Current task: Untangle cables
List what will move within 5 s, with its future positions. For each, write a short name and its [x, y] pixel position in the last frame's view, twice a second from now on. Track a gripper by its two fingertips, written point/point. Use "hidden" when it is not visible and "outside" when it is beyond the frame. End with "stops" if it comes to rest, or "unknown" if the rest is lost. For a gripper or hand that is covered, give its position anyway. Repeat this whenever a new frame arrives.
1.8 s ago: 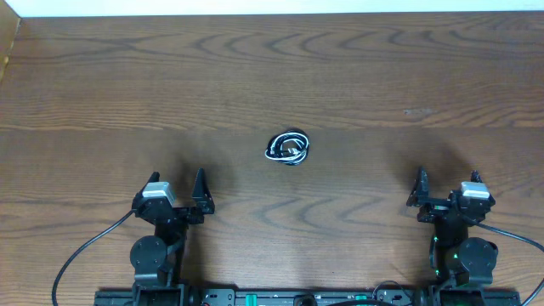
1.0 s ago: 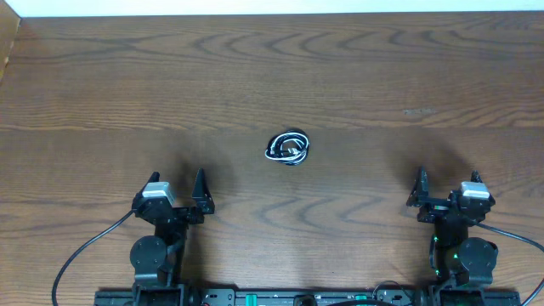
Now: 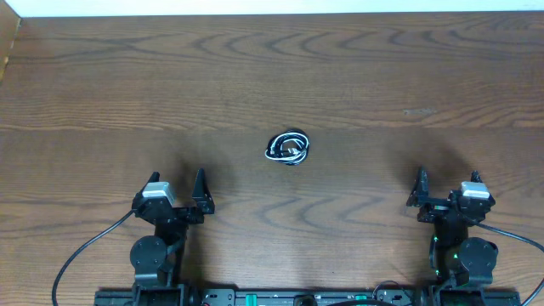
robot's left gripper: [159, 173]/[201, 171] [158, 173]/[200, 170] [149, 164]/[194, 162] [127, 145]/[179, 143] [167, 97]/[211, 98] [209, 106]/[241, 103] [256, 122]/[258, 122] [256, 144]/[276, 140] [251, 154]/[271, 148] [247, 143]/[259, 137] [254, 153]/[271, 145]
robot's right gripper: [421, 168]/[469, 173] [420, 168]/[469, 173] [408, 170]/[455, 169] [410, 158]/[462, 151] [396, 102]/[444, 85] [358, 107]/[382, 99] [343, 119]/[343, 119] [317, 134]/[329, 135] [305, 155]/[318, 156] [317, 141]/[327, 142] [313, 130]/[325, 131]

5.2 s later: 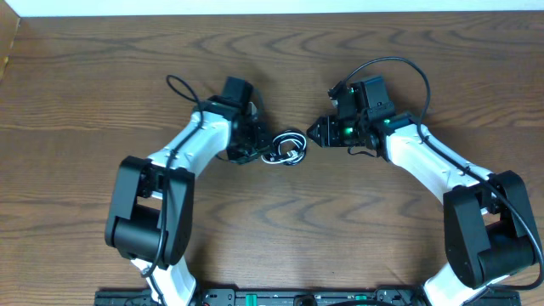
white cable: [285, 149] [293, 149] [298, 149] [302, 151] [322, 161] [325, 163] [326, 163] [328, 164] [328, 163] [327, 158] [326, 153]
black cable: [286, 147] [294, 147] [299, 148] [304, 150] [323, 160] [326, 163] [327, 164] [329, 165] [329, 164] [328, 159] [327, 154]
robot's left gripper: [259, 155]/[274, 149] [272, 156]/[282, 154] [278, 149]/[290, 147] [284, 142]/[290, 141] [311, 150]/[313, 151] [294, 154]/[304, 152] [304, 168]/[317, 167] [311, 157]/[321, 158] [315, 155]/[326, 156] [285, 156]/[299, 154] [293, 148]/[308, 146]
robot's right gripper: [308, 133]/[321, 133] [312, 135]/[327, 136] [319, 134]/[337, 134] [320, 137]/[340, 138] [328, 149]/[341, 149] [330, 161]/[349, 158] [343, 167]/[356, 165] [344, 164]/[358, 163] [347, 159]/[357, 158] [346, 150]/[346, 150] [343, 153]/[352, 154]

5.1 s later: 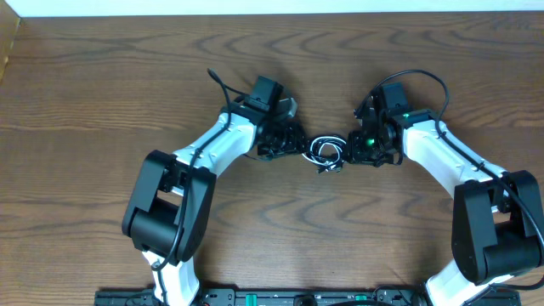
white cable: [326, 152] [325, 153] [324, 157] [325, 162] [328, 164] [328, 166] [331, 166] [330, 162] [317, 170] [313, 176] [314, 174]
black cable: [326, 153] [326, 153] [325, 157] [326, 162] [328, 163] [329, 165] [332, 164] [332, 160] [319, 169] [315, 175] [316, 173]
robot's left gripper: [294, 149]/[310, 147] [302, 156]/[318, 156] [305, 160]/[308, 160] [302, 166]/[313, 167] [302, 157]/[318, 158] [307, 160]/[321, 160] [312, 161]/[317, 161] [303, 166]/[315, 166] [309, 160]/[323, 159] [296, 162]/[309, 162] [306, 160]/[312, 161]
robot's right gripper: [342, 157]/[352, 158] [329, 163]/[338, 165] [331, 164]/[341, 166] [328, 172]/[339, 173] [334, 174]/[345, 175] [342, 175]/[350, 175] [350, 171]/[350, 171] [350, 162]/[350, 162] [326, 165]/[329, 164] [330, 153]/[341, 152] [333, 159]/[346, 158]

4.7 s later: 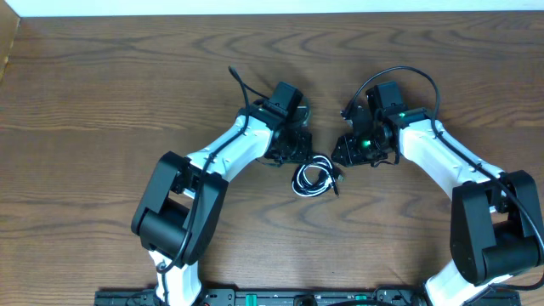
white cable: [313, 176] [314, 173] [315, 174] [315, 175] [311, 170] [321, 159] stops
black cable: [315, 175] [317, 172] [317, 172] [318, 173] [313, 169] [323, 158] stops
robot's left gripper: [301, 156]/[313, 157] [310, 157]/[311, 157] [311, 155]/[315, 156] [297, 159]/[308, 158] [296, 167]/[310, 163] [299, 158]/[313, 154] [292, 156]/[306, 151] [293, 164]/[307, 160] [288, 167]/[305, 162] [293, 162]/[311, 156] [298, 165]/[316, 160]
robot's right gripper: [332, 158]/[344, 156] [327, 161]/[339, 159] [332, 162]/[332, 162] [323, 158]/[338, 156] [326, 160]/[331, 158] [343, 152]/[343, 152] [334, 158]/[338, 157] [329, 157]/[340, 156] stops

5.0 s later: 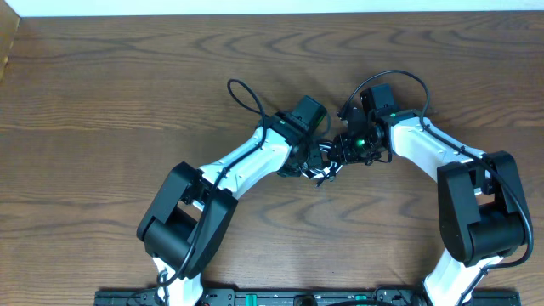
robot's left gripper: [298, 165]/[316, 160] [303, 164]/[305, 164] [295, 154]/[297, 153] [278, 153]/[293, 151] [291, 152]/[302, 151] [302, 152]/[307, 152] [299, 151]/[309, 150] [300, 153]/[302, 153] stops

